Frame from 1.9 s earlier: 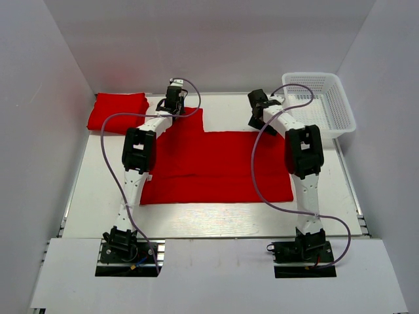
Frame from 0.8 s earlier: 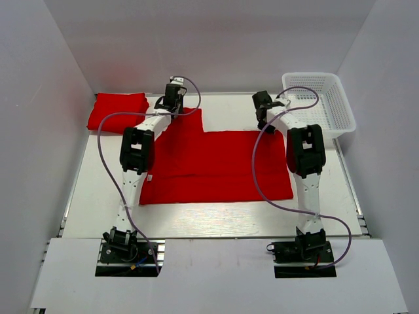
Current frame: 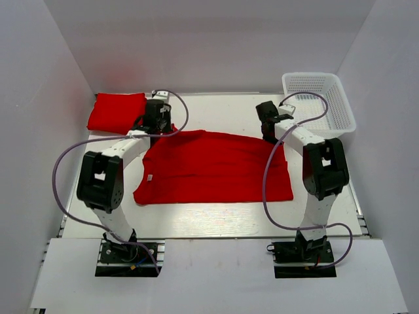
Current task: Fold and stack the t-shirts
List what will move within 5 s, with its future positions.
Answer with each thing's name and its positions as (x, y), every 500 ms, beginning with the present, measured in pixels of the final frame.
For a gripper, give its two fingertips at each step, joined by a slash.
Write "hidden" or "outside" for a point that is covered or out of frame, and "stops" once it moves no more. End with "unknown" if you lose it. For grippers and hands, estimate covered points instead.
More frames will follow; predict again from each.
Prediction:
red t-shirt: (213, 167) (213, 172) (213, 176) (213, 178) (213, 178) (213, 179) (213, 179) (213, 179) (213, 179) (213, 179) (218, 169)
robot's left gripper: (167, 123)/(167, 123) (159, 135)/(159, 135) (159, 165)/(159, 165) (161, 184)/(161, 184) (160, 186)/(160, 186) (160, 189)/(160, 189) (162, 171)/(162, 171) (151, 174)/(160, 172) (147, 166)/(169, 160) (172, 183)/(191, 178) (173, 176)/(191, 169)
robot's right gripper: (277, 141)/(277, 141) (279, 148)/(279, 148) (281, 147)/(281, 147) (282, 156)/(282, 156) (281, 161)/(281, 161) (275, 169)/(287, 173) (268, 160)/(288, 165) (268, 156)/(289, 161) (264, 157)/(285, 161) (251, 163)/(270, 166) (252, 167)/(271, 170)

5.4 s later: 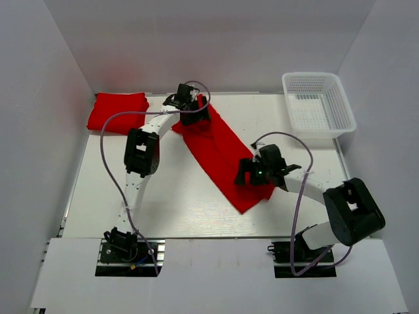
red t-shirt: (224, 156) (209, 156) (209, 155) (209, 155) (209, 155) (209, 155) (209, 155) (209, 155) (208, 152) (208, 144) (208, 138)
robot's left gripper: (194, 124)/(211, 120) (212, 110)/(227, 107) (203, 100)/(219, 98) (166, 105)/(188, 104) (153, 190)/(174, 187) (159, 199)/(180, 195) (172, 204)/(185, 203) (179, 205)/(179, 205) (182, 195)/(182, 195) (183, 164)/(183, 164) (183, 145)/(183, 145)
robot's right gripper: (235, 184)/(251, 182) (198, 208)/(209, 198) (199, 199)/(212, 188) (211, 186)/(230, 180) (228, 201)/(248, 204) (225, 211)/(238, 214) (228, 215)/(229, 215) (225, 215)/(225, 215) (225, 207)/(225, 207) (226, 174)/(226, 174) (227, 151)/(227, 151)

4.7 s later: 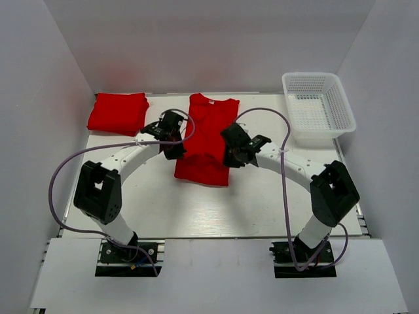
red t-shirt: (208, 141) (208, 137) (208, 135) (208, 134) (208, 133) (208, 133) (208, 133) (208, 134) (208, 139) (208, 155) (208, 149)
robot's left gripper: (181, 157)/(181, 157) (185, 140)/(185, 140) (182, 135)/(182, 135) (185, 130)/(185, 130) (171, 124)/(191, 121) (161, 148)/(182, 145) (162, 159)/(182, 156) (167, 159)/(182, 157) (183, 159)/(183, 159) (181, 183)/(181, 183) (180, 162)/(180, 162)
robot's right gripper: (226, 164)/(226, 164) (228, 149)/(228, 149) (231, 143)/(231, 143) (232, 140)/(232, 140) (221, 132)/(239, 132) (223, 158)/(241, 157) (224, 163)/(242, 166) (223, 166)/(235, 169) (227, 168)/(227, 168) (236, 184)/(236, 184) (234, 171)/(234, 171)

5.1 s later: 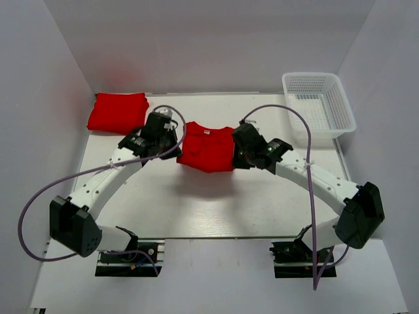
red t-shirt: (208, 148) (208, 144) (208, 139) (211, 136) (211, 135) (211, 135) (211, 135) (211, 135) (197, 128) (178, 119) (159, 101)
robot's left gripper: (180, 153)/(180, 153) (181, 130)/(181, 130) (181, 119)/(181, 119) (189, 113)/(189, 113) (186, 106)/(204, 104) (185, 116)/(203, 117) (190, 127)/(203, 130) (198, 129)/(198, 129) (186, 113)/(187, 114) (168, 100)/(169, 101) (153, 87)/(154, 88)
robot's right gripper: (233, 163)/(233, 163) (234, 136)/(234, 136) (234, 124)/(234, 124) (237, 120)/(237, 120) (230, 108)/(247, 113) (230, 131)/(247, 133) (236, 134)/(255, 136) (250, 136)/(270, 140) (264, 148)/(286, 153) (269, 159)/(290, 164) (266, 158)/(286, 163)

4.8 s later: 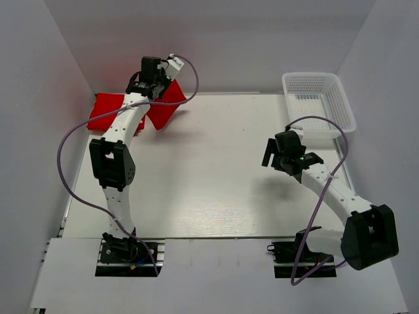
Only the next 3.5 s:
red t-shirt: (164, 103) (150, 97) (135, 90) (129, 95) (124, 100) (120, 105) stops
robot's left gripper: (158, 87)/(159, 88) (140, 82)/(141, 83) (122, 77)/(123, 78) (114, 84)/(115, 85) (103, 89)/(105, 90) (86, 93)/(106, 98) (90, 89)/(111, 92) (139, 117)/(160, 116)
robot's right gripper: (267, 160)/(288, 165) (263, 151)/(284, 156) (263, 142)/(284, 146) (264, 136)/(286, 140) (264, 134)/(286, 138) (262, 135)/(283, 139) (259, 134)/(280, 138) (262, 151)/(282, 156)

